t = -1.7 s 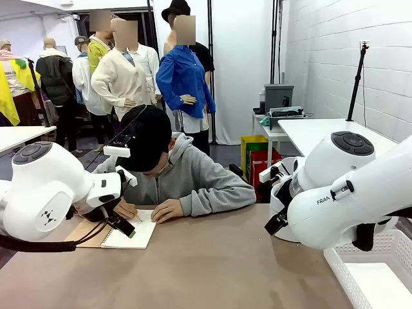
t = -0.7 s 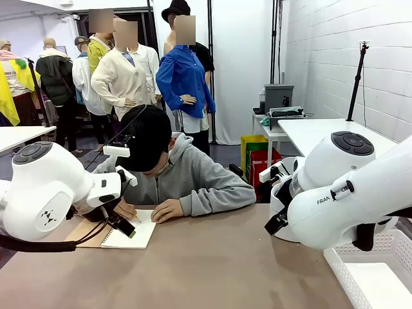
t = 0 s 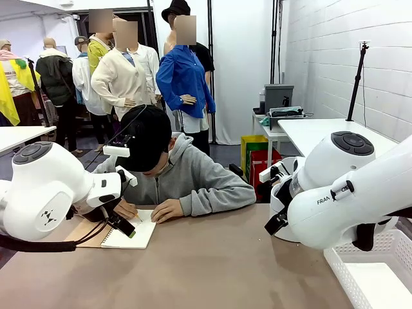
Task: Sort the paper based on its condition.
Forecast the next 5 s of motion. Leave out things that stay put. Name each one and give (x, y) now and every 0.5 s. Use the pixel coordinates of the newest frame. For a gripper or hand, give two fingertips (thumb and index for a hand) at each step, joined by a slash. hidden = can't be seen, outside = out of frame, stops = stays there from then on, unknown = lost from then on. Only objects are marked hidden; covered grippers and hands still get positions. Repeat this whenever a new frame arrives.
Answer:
orange pencil: (132, 209) (131, 209) (129, 210) (126, 211) (123, 213) stops
hand on the left: (137, 212)/(136, 216) (136, 213)/(135, 217) (135, 214)/(134, 218) (133, 216)/(132, 221) (130, 218)/(130, 224) (128, 221)/(127, 227) (128, 221)/(128, 227) (131, 219)/(131, 225) (130, 219)/(130, 225) (126, 222)/(125, 228) (127, 220)/(127, 226)
robot's left gripper: (136, 237)/(117, 224) (136, 238)/(116, 224) (137, 235)/(116, 223) (132, 211)/(114, 199) (109, 172)/(94, 162) (100, 149)/(84, 141) (100, 150)/(83, 141) (100, 150)/(83, 141) (99, 148)/(84, 139) (92, 141)/(77, 132) (84, 135)/(67, 126)
robot's right gripper: (292, 219)/(270, 234) (292, 220)/(270, 234) (276, 228)/(253, 241) (252, 201)/(228, 211) (250, 160)/(227, 167) (249, 140)/(226, 145) (250, 139)/(228, 144) (250, 139)/(227, 144) (246, 138)/(223, 141) (242, 133)/(217, 134) (246, 124)/(221, 126)

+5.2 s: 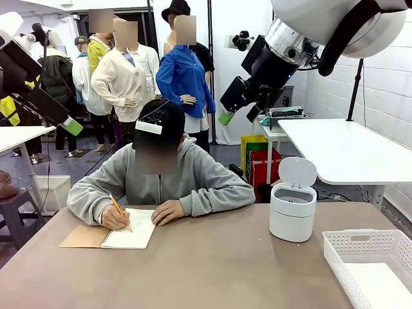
orange pencil: (121, 213) (116, 213) (115, 215) (115, 215) (106, 201) (87, 168) (105, 170) (86, 194) (88, 210) (96, 222) (97, 223)
hand on the left: (128, 219)/(127, 225) (122, 220)/(120, 226) (122, 222)/(120, 228) (121, 222)/(119, 228) (111, 207)/(108, 213) (90, 172)/(87, 178) (105, 172)/(99, 178) (89, 202)/(85, 209) (91, 222)/(89, 231) (99, 235)/(99, 245) (100, 234)/(100, 245)
hand on the right: (157, 211)/(152, 221) (157, 211)/(152, 221) (157, 211)/(152, 221) (157, 211)/(152, 221) (157, 211)/(152, 221) (157, 211)/(152, 221) (157, 211)/(152, 221) (144, 214)/(138, 224) (135, 221)/(127, 233) (130, 228)/(123, 240) (134, 224)/(132, 234)

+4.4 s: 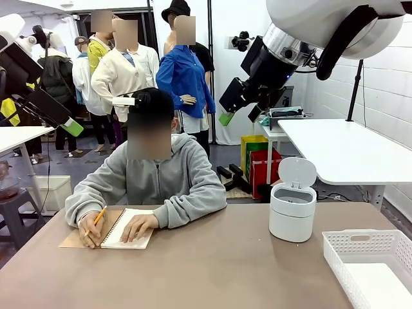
white sheet of paper: (132, 229) (132, 227) (132, 226) (132, 224) (133, 223) (143, 220) (145, 217) (147, 203) (151, 189) (151, 185) (148, 186)
orange pencil: (95, 221) (97, 223) (98, 224) (99, 225) (100, 226) (100, 226) (98, 221) (122, 202) (140, 184) (142, 181) (139, 179)
hand on the left: (99, 235)/(99, 245) (100, 235)/(100, 245) (102, 234)/(101, 244) (103, 234)/(102, 244) (104, 234)/(102, 245) (104, 234)/(102, 245) (104, 228)/(100, 239) (126, 201)/(127, 213) (142, 177)/(153, 185) (145, 176)/(151, 182) (139, 175)/(135, 177)
hand on the right: (129, 229)/(121, 241) (133, 224)/(130, 235) (138, 220)/(139, 230) (142, 216)/(147, 225) (145, 215)/(142, 227) (153, 216)/(148, 230) (157, 215)/(148, 227) (158, 192)/(145, 202) (152, 174)/(143, 178) (153, 175)/(144, 170) (147, 172)/(138, 173)

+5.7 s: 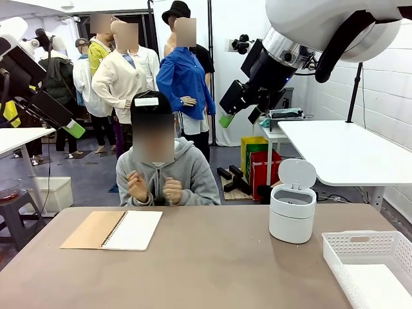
white sheet of paper: (171, 192) (219, 204) (241, 238) stops
orange pencil: (132, 180) (119, 187) (116, 190) (115, 190) (115, 193) (117, 202) (119, 211) (122, 215) stops
hand on the left: (135, 176)/(131, 178) (120, 186)/(111, 187) (118, 188)/(107, 190) (117, 188)/(107, 190) (119, 192)/(110, 195) (122, 203)/(117, 208) (126, 214)/(125, 220) (130, 219)/(131, 225) stops
hand on the right: (169, 179)/(164, 185) (210, 199)/(209, 208) (223, 229)/(221, 240) (204, 214)/(201, 224) (188, 206)/(183, 216) (174, 210)/(168, 220) (160, 214)/(154, 223) (154, 216)/(148, 225) stops
robot's right gripper: (250, 122)/(223, 125) (250, 122)/(223, 125) (250, 122)/(223, 125) (250, 122)/(223, 125) (250, 122)/(223, 125) (250, 129)/(222, 131) (253, 188)/(225, 192) (254, 210)/(228, 221) (254, 211)/(229, 222) (256, 220)/(231, 231) (254, 233)/(232, 242)

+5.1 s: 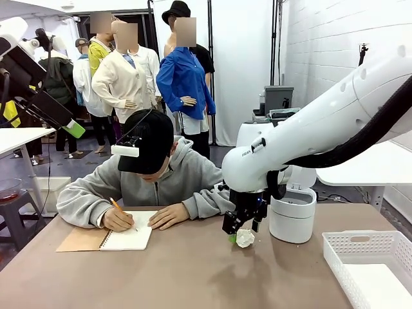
white sheet of paper: (244, 238) (245, 238) (245, 238) (245, 238) (245, 238) (246, 230) (255, 205) (277, 185) (295, 179) (299, 194) hidden
robot's right gripper: (254, 233)/(232, 243) (256, 232)/(235, 244) (252, 233)/(232, 245) (251, 234)/(233, 245) (248, 238)/(235, 244) (250, 232)/(235, 237) (256, 203)/(241, 208) (283, 180)/(268, 187) (302, 174)/(287, 183) (305, 171)/(288, 182) (307, 168)/(283, 183)

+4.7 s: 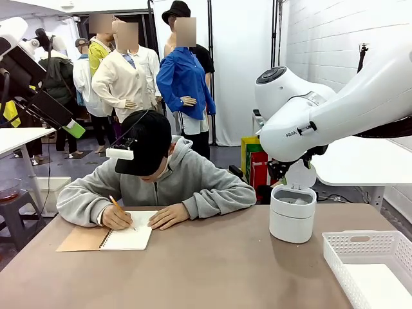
orange pencil: (122, 213) (124, 212) (123, 211) (125, 208) (127, 205) (126, 205) (124, 207) (114, 206) (100, 216) (97, 224) (98, 225)
hand on the left: (131, 218)/(131, 223) (131, 218)/(131, 224) (131, 216)/(131, 221) (133, 214)/(133, 219) (136, 211)/(135, 216) (135, 211)/(135, 216) (133, 212)/(132, 217) (120, 210)/(118, 216) (104, 221)/(104, 231) (100, 231)/(100, 243) (101, 232)/(100, 244)
hand on the right: (154, 216)/(148, 225) (154, 216)/(148, 225) (154, 216)/(148, 225) (154, 216)/(148, 225) (154, 216)/(148, 225) (154, 216)/(148, 225) (154, 216)/(148, 225) (154, 216)/(148, 225) (154, 216)/(147, 226) (148, 219)/(140, 230) (138, 223)/(131, 234)
robot's right gripper: (306, 169)/(285, 182) (306, 168)/(282, 183) (304, 168)/(280, 182) (283, 167)/(259, 179) (248, 157)/(224, 164) (247, 144)/(223, 150) (238, 129)/(215, 132) (230, 120)/(207, 125) (227, 117)/(205, 124) stops

